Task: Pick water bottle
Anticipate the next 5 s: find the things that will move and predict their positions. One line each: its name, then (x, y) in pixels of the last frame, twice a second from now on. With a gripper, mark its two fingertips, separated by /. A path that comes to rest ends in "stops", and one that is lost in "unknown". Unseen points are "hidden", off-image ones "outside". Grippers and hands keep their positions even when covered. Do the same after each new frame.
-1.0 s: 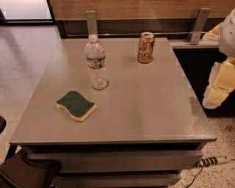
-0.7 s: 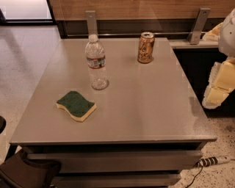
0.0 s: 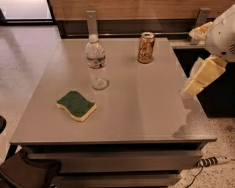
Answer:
clear plastic water bottle: (97, 64) (97, 64) (97, 64) (97, 64) (97, 64) (97, 64) (97, 64) (97, 64) (97, 64) (92, 66) (90, 67)
robot gripper: (183, 95)/(190, 34) (157, 80)/(171, 30) (140, 72)/(156, 30) (135, 74)/(151, 34) (122, 77)/(139, 39) (109, 79)/(126, 43) (101, 79)/(118, 43) (93, 78)/(110, 44) (85, 74)/(101, 48) (85, 67)/(94, 53) (84, 67)/(93, 53)

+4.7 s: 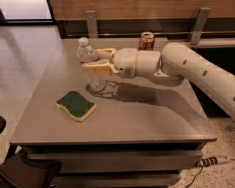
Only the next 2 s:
clear plastic water bottle: (91, 66) (90, 67) (90, 62) (91, 53) (93, 44)
robot gripper: (84, 67)/(94, 53) (84, 67)/(93, 53) (84, 62)/(93, 48) (84, 54)/(94, 40) (85, 46)/(95, 32)

